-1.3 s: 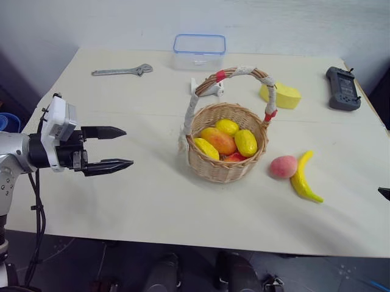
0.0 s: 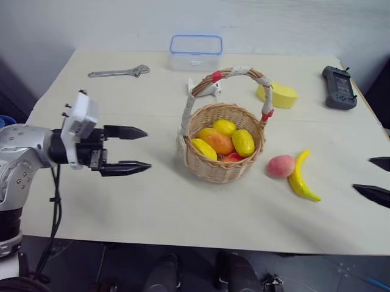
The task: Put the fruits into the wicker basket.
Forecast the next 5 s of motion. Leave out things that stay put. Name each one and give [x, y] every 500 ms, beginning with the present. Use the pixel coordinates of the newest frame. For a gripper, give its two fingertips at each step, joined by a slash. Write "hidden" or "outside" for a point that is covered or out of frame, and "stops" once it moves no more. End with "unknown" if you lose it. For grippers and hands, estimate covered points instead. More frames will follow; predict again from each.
pink peach: [281, 166] [279, 157] [279, 147] [278, 136] [225, 139] [216, 147] [215, 147] [215, 147] [215, 147] [218, 147] [212, 146]
yellow banana: [299, 177] [296, 176] [295, 175] [293, 174] [294, 174] [296, 173] [297, 173] [297, 168] [246, 132] [208, 131] [194, 130]
wicker basket with handle: [224, 133] [220, 132] [218, 131] [216, 130] [216, 129] [218, 128] [218, 128] [218, 128] [218, 128] [221, 128] [216, 127]
left gripper: [148, 134]/[152, 165] [168, 137]/[167, 172] [172, 132]/[172, 167] [175, 126]/[177, 162] [180, 119]/[182, 157] [188, 122]/[187, 160] [192, 123]/[190, 162] [186, 119]/[185, 158] [172, 111]/[174, 150] [172, 111]/[175, 150] [180, 107]/[183, 147]
right gripper: [352, 186]/[368, 160] [310, 176]/[322, 151] [290, 162]/[301, 141] [269, 147]/[279, 131] [234, 138]/[248, 118] [268, 164]/[289, 153] [288, 182]/[307, 179] [287, 181]/[299, 176] [249, 160]/[258, 145] [225, 142]/[235, 127] [251, 115]/[267, 105]

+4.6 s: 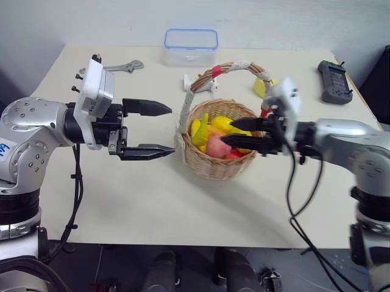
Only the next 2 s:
pink peach: [218, 147] [211, 146] [218, 141] [269, 146] [321, 150]
yellow banana: [200, 131] [193, 130] [204, 128] [259, 128] [314, 128]
wicker basket with handle: [222, 128] [214, 127] [221, 123] [276, 130] [330, 136]
left gripper: [172, 111]/[175, 150] [182, 106]/[185, 147] [182, 104]/[185, 143] [189, 105]/[191, 143] [197, 106]/[198, 142]
right gripper: [220, 139]/[230, 123] [258, 109]/[276, 100] [249, 108]/[258, 103] [310, 127]/[317, 123] [371, 146]/[376, 143]

